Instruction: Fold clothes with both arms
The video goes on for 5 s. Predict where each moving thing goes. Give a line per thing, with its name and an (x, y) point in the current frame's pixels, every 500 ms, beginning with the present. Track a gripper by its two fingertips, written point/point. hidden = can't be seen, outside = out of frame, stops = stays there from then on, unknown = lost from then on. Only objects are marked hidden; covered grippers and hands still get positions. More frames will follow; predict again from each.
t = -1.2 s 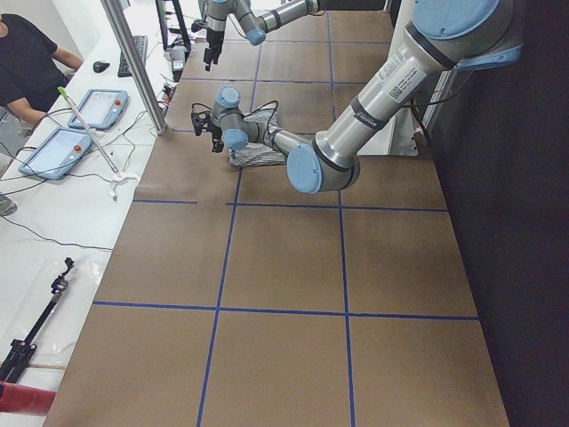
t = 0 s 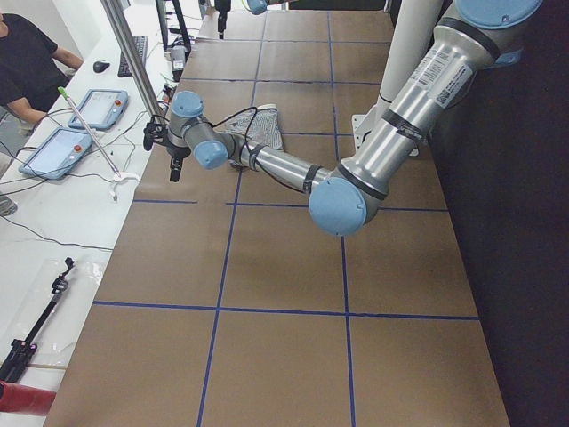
robot's left gripper: (174, 181)/(177, 159) (166, 233)/(177, 210) (183, 288)/(199, 261) (206, 301)/(221, 271) (219, 311)/(234, 281) (228, 320)/(240, 289) (235, 324)/(246, 293) (236, 327)/(247, 295) (237, 328)/(247, 296) (240, 331)/(249, 299) (243, 333)/(249, 300)
robot's right gripper: (222, 42)/(225, 33) (248, 18)/(248, 11) (276, 7)/(276, 1) (285, 8)/(285, 2) (286, 4)/outside (289, 2)/outside (290, 8)/(292, 1) stops

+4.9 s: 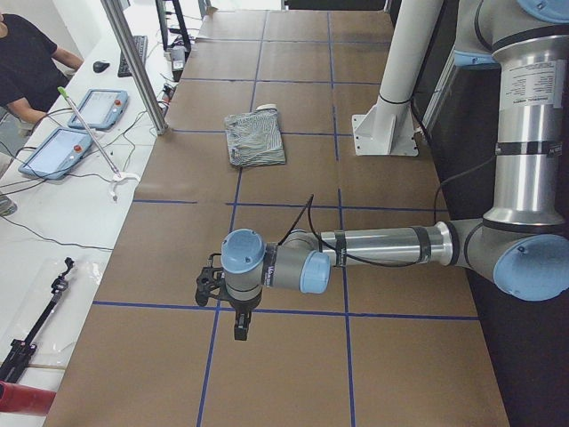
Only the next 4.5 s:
robot's left gripper: (243, 333)/(249, 300) (245, 333)/(250, 300) (245, 333)/(249, 300) (242, 327)/(248, 295) (240, 312)/(247, 281) stops

